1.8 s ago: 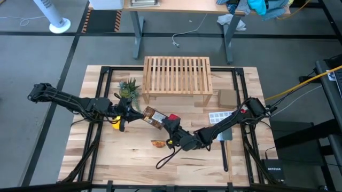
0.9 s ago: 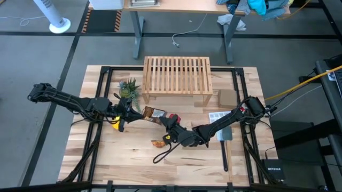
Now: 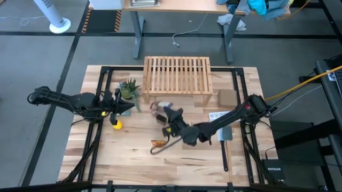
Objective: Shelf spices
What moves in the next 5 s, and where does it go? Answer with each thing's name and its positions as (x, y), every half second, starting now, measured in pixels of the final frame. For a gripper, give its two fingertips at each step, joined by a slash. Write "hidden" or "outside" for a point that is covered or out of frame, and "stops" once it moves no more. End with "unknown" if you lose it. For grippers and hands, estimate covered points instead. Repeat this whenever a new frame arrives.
brown and orange snack bag: (161, 107) (172, 79) (175, 65) hidden hidden hidden hidden hidden hidden hidden hidden
robot's left gripper: (135, 104)/(135, 104) (140, 110)/(140, 110) (144, 114)/(144, 114) stops
robot's right gripper: (164, 107)/(164, 107) (171, 74)/(171, 74) (178, 57)/(178, 57) (186, 58)/(186, 58) (190, 60)/(190, 60) (190, 56)/(190, 56) (197, 58)/(197, 58) (200, 60)/(200, 60) (201, 61)/(201, 61) (199, 61)/(200, 59) (200, 60)/(202, 55)

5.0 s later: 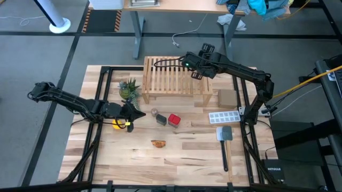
orange snack bag: (158, 143) (158, 143) (158, 143) (158, 143) (158, 143) (158, 143) (158, 143) hidden hidden (193, 91) (206, 83)
robot's right gripper: (200, 60)/(202, 55) (201, 54)/(204, 49) (192, 58)/(195, 53) (177, 95)/(177, 88) (169, 139)/(169, 132) (165, 145)/(165, 138) (162, 143)/(162, 139) (163, 134)/(163, 134) (177, 110)/(177, 110) (199, 87)/(199, 87) (210, 80)/(210, 80)

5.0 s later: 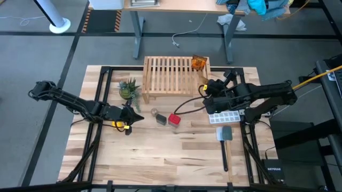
orange snack bag: (206, 83) (202, 86) (196, 78) stops
robot's left gripper: (144, 118)/(144, 118) (144, 118)/(144, 118) (144, 118)/(144, 118) (144, 118)/(144, 118) (144, 118)/(144, 118) (144, 118)/(144, 118) (144, 118)/(144, 118) (142, 120)/(142, 120) (142, 130)/(142, 130) (149, 140)/(149, 140) (158, 141)/(158, 142)
robot's right gripper: (210, 80)/(210, 80) (207, 84)/(207, 84) (201, 77)/(201, 77) (203, 74)/(203, 74) (202, 75)/(203, 74) (201, 77)/(204, 73) (200, 76)/(204, 70) (198, 77)/(201, 72) (198, 106)/(200, 99) (198, 121)/(199, 114) (195, 124)/(196, 117)

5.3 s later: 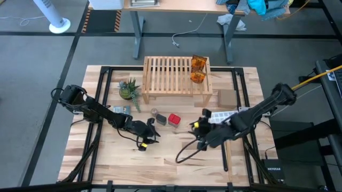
robot's right gripper: (189, 131)/(190, 124) (183, 134)/(185, 128) (180, 137)/(182, 131) (183, 141)/(185, 135) (183, 139)/(185, 130) (179, 129)/(184, 121) (182, 125)/(188, 118) (183, 128)/(188, 121) (184, 130)/(189, 122) (180, 130)/(185, 122) (176, 128)/(182, 120)

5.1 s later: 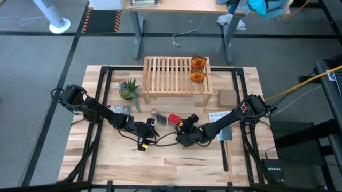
red-lidded spice tin: (174, 121) (174, 119) (174, 118) (173, 117) (173, 115) (172, 113) (167, 102) (167, 86) (167, 82) stops
robot's right gripper: (176, 127)/(181, 120) (175, 125)/(181, 118) (175, 125)/(181, 118) (174, 122)/(177, 118) (170, 125)/(174, 119) (171, 117)/(174, 112) (164, 106)/(168, 99) (167, 88)/(171, 82) (168, 84)/(172, 78) stops

